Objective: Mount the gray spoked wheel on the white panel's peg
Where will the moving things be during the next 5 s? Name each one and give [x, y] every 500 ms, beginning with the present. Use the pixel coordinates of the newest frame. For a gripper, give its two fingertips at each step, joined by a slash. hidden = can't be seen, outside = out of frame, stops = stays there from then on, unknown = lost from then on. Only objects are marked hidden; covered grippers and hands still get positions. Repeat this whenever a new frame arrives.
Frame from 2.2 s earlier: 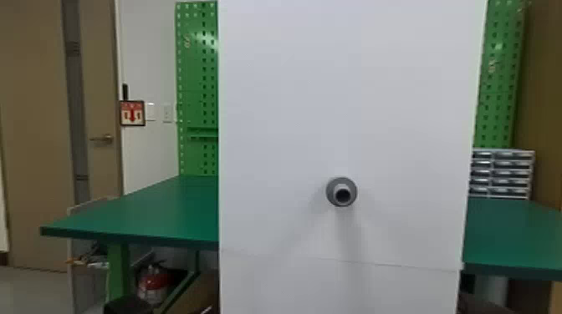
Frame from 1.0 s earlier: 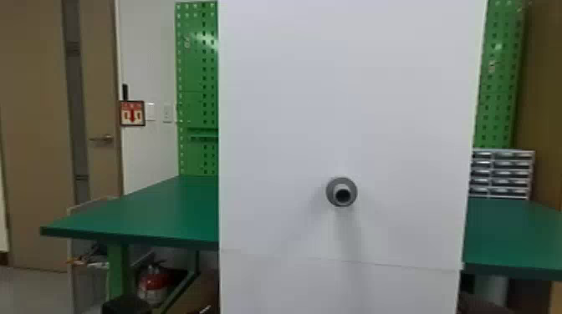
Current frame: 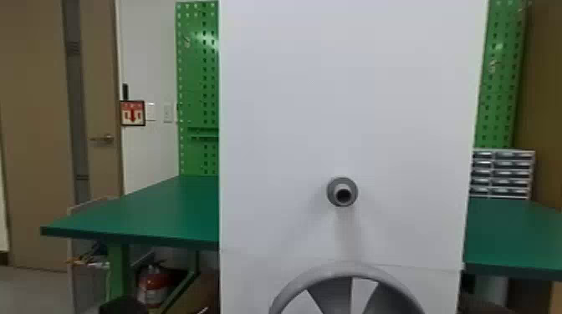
gray spoked wheel: [348, 312] [339, 302] [335, 271] [336, 242] [342, 219] [347, 207] [348, 196] [347, 193] stops
robot's right gripper: outside [403, 294]/[409, 295] [404, 259]/[410, 260] [402, 233]/[408, 233] [411, 214]/[417, 215] [416, 204]/[422, 204] [417, 196]/[423, 197] stops

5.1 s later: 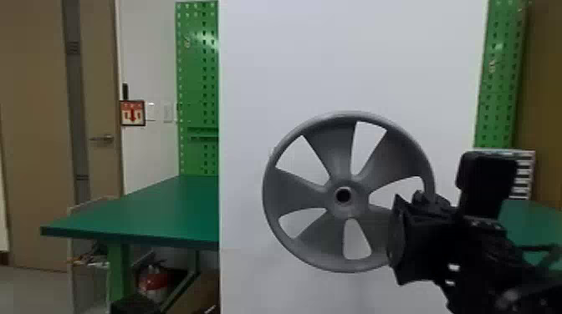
robot's right gripper: [417, 193]/[423, 193] [413, 195]/[419, 196] [416, 196]/[422, 197] [415, 195]/[420, 196] [413, 198]/[418, 198] [413, 198]/[418, 199] [412, 199]/[418, 200] [410, 198]/[415, 199] stops

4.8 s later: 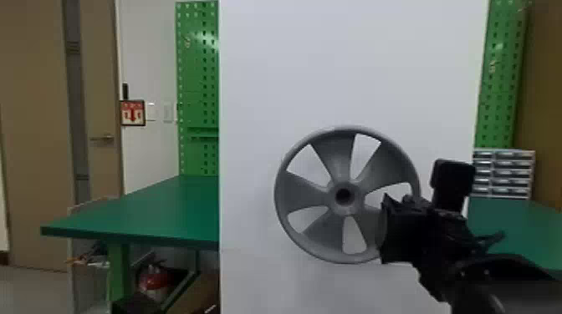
robot's right gripper: [408, 197]/[413, 197] [407, 198]/[412, 199] [407, 200]/[412, 201] [408, 203]/[413, 204] [407, 202]/[412, 203] [408, 202]/[413, 203] [396, 200]/[427, 209] [388, 200]/[439, 215] [387, 200]/[438, 215] [380, 200]/[432, 215] [368, 219]/[422, 234]

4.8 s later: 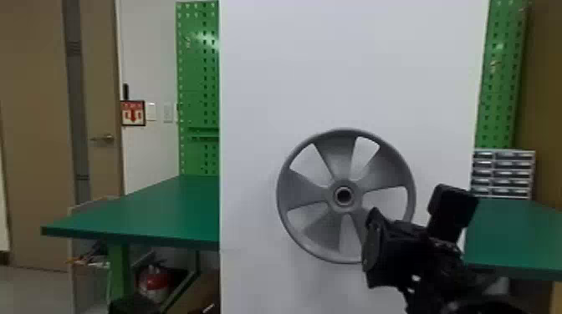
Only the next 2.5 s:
robot's right gripper: [373, 209]/[427, 224] [365, 234]/[419, 248] [363, 264]/[420, 278] outside outside outside

